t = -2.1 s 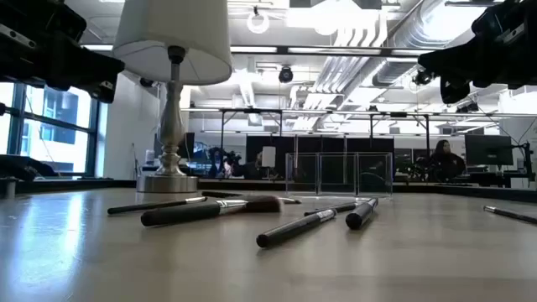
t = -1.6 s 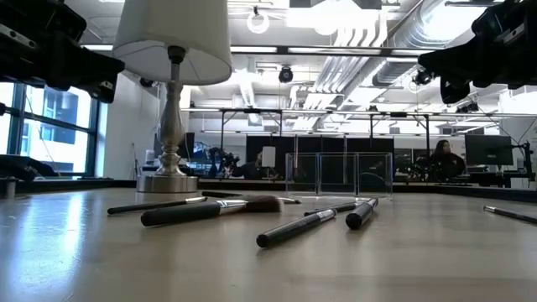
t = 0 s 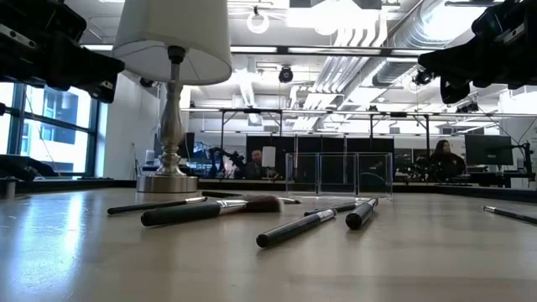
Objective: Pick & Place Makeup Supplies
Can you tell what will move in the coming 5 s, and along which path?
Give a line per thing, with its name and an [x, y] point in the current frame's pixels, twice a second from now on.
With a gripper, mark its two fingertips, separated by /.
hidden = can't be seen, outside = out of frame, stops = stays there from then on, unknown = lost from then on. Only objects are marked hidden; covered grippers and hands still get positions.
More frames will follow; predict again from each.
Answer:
robot's left gripper: [121, 70]/[121, 70] [128, 75]/[128, 75] [137, 74]/[137, 74] [146, 65]/[146, 65] [174, 25]/[174, 25] outside outside [227, 54]/[227, 54] [215, 99]/[225, 93] [223, 181]/[243, 176] [212, 231]/[232, 232]

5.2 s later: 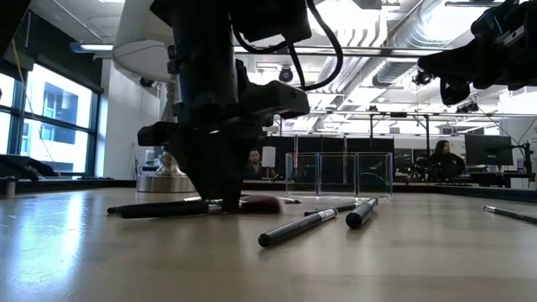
large powder brush: [201, 207] [254, 176] [299, 148] [315, 130] [344, 120] [346, 115] [340, 111] [335, 107] [334, 110] [333, 112] [337, 129]
robot's left gripper: [214, 234]/[225, 235] [245, 210]/[253, 210] [315, 139]/[323, 136] [315, 123]/[322, 122] [343, 116]/[348, 112] [345, 90]/[350, 87] [336, 90]/[340, 87] [332, 105]/[337, 103] [331, 110]/[336, 107] stops

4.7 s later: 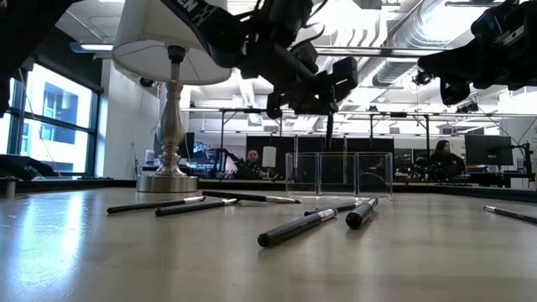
large powder brush: [332, 113] [341, 139] [344, 152] [345, 157] stops
robot's left gripper: [330, 111]/[335, 109] [330, 113]/[337, 110] [328, 113]/[340, 109] [361, 65]/[371, 60] [396, 36]/[397, 35] [316, 108]/[316, 108] [235, 133]/[235, 133] [157, 139]/[157, 139] [168, 129]/[168, 129] stops
robot's right gripper: [420, 62]/[420, 62] [420, 62]/[420, 62] [420, 62]/[420, 62] [420, 62]/[420, 62] [420, 62]/[420, 62] [420, 62]/[420, 62] [420, 60]/[420, 60] [396, 64]/[396, 64] [437, 100]/[437, 100] [516, 136]/[516, 136] [521, 179]/[521, 179]

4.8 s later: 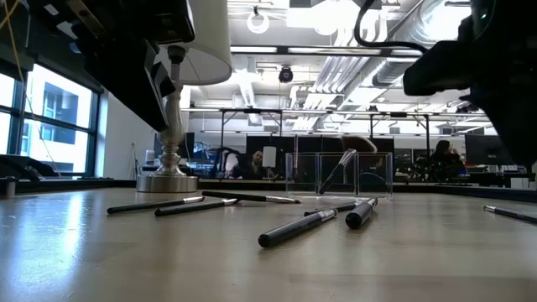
long thin black brush: [514, 215] [514, 215] [514, 215] [514, 215] [514, 215] [481, 213] [471, 213] stops
robot's left gripper: [165, 128]/[165, 128] [164, 129]/[164, 129] [171, 131]/[171, 131] [174, 132]/[174, 132] [174, 132]/[174, 132] [182, 127]/[182, 127] [251, 80]/[251, 80] [305, 96]/[305, 96] [355, 127]/[363, 117] [394, 174]/[403, 174] [389, 187]/[395, 189]
robot's right gripper: [525, 165]/[526, 165] [530, 198]/[530, 198] [524, 201]/[524, 201] [520, 201]/[526, 201] [506, 204]/outside [515, 238]/[518, 237] [503, 233]/[500, 232] [510, 236]/[508, 236] [520, 236]/[519, 236] [520, 236]/[519, 236] [513, 235]/[512, 234]

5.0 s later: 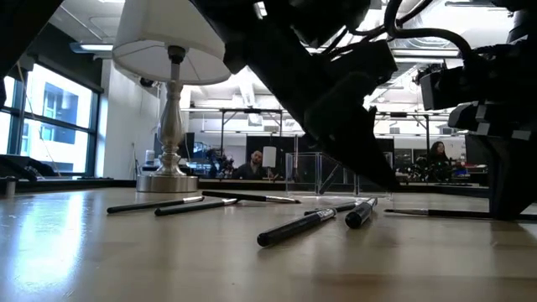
long thin black brush: [467, 214] [467, 214] [467, 214] [467, 209] [460, 209] [458, 212] [460, 212] [463, 211] [466, 209] [469, 208] [475, 205]
thick black-handled brush: [362, 213] [354, 213] [348, 213] stops
slim black brush: [335, 209] [318, 208] [305, 207] stops
robot's left gripper: [389, 187]/[395, 189] [392, 216]/[397, 221] [382, 229]/[382, 230] [378, 232]/[378, 232] [386, 216]/[386, 216] [377, 233]/[377, 233] [387, 215]/[387, 215] [388, 215]/[388, 215] [392, 210]/[392, 210] [395, 207]/[395, 207] [403, 203]/[403, 203]
robot's right gripper: [513, 235]/[512, 234] [506, 234]/[506, 233] [506, 233]/[504, 232] [475, 176]/[471, 175] [485, 182]/[465, 176] [483, 198]/[460, 190] [477, 195]/[457, 189] [502, 148]/[484, 147] outside/[532, 149] outside/[532, 159] [496, 156]/[474, 153]

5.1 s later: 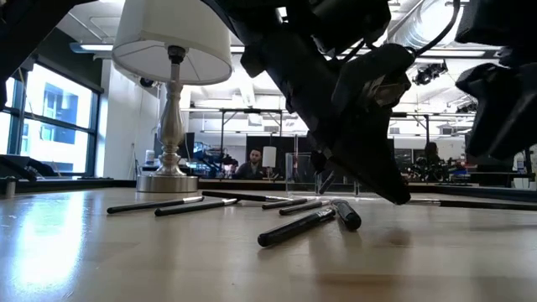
long thin black brush: [477, 205] [486, 172] [479, 168] [467, 171] [463, 163] [463, 163] [470, 165] [470, 165] [469, 171] [470, 174] [472, 174]
robot's left gripper: [403, 203]/[403, 203] [421, 158]/[421, 158] [408, 160]/[408, 160] [403, 158]/[403, 158] [412, 147]/[412, 147] [412, 147]/[412, 147] [411, 149]/[411, 149] [412, 148]/[412, 148] [409, 153]/[418, 143] [387, 126]/[399, 112] [345, 93]/[353, 83]
robot's right gripper: [495, 158]/[472, 155] [496, 203]/[467, 192] [485, 201]/[458, 189] [443, 178]/[427, 169] [449, 181]/[436, 175] [449, 180]/[436, 175] [450, 180]/[446, 179] stops

